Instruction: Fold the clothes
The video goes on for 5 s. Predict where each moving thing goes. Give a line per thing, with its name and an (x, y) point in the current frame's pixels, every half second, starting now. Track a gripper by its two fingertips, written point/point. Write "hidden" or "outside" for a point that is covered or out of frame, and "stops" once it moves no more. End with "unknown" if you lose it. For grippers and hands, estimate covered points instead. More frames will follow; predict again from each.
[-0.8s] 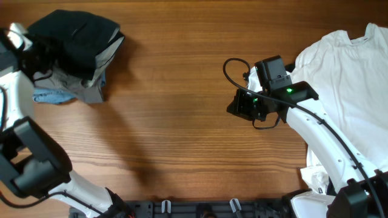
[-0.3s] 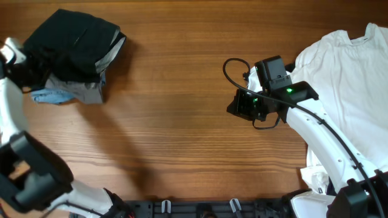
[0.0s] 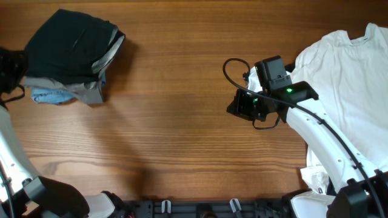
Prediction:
robot's left gripper: (25, 54)/(27, 52) (90, 67)/(91, 66) (80, 63)/(86, 60) (57, 94)/(101, 92) (50, 110)/(98, 109) (50, 111)/(98, 110) (50, 111)/(98, 110) (50, 111)/(98, 110) (50, 111)/(98, 110) (48, 106)/(97, 106) (85, 100)/(124, 107)
robot's right gripper: (228, 110)/(230, 111) (228, 110)/(231, 111) (241, 95)/(247, 96) (255, 99)/(287, 91) (256, 108)/(287, 101) (262, 99)/(300, 81) (257, 125)/(289, 111) (252, 122)/(281, 110) stops

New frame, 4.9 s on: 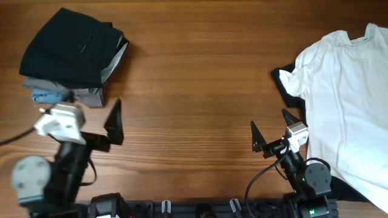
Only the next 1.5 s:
robot's left gripper: (76, 92)/(118, 100) (100, 110)/(135, 118) (113, 113)/(144, 120) (113, 113)/(144, 120)

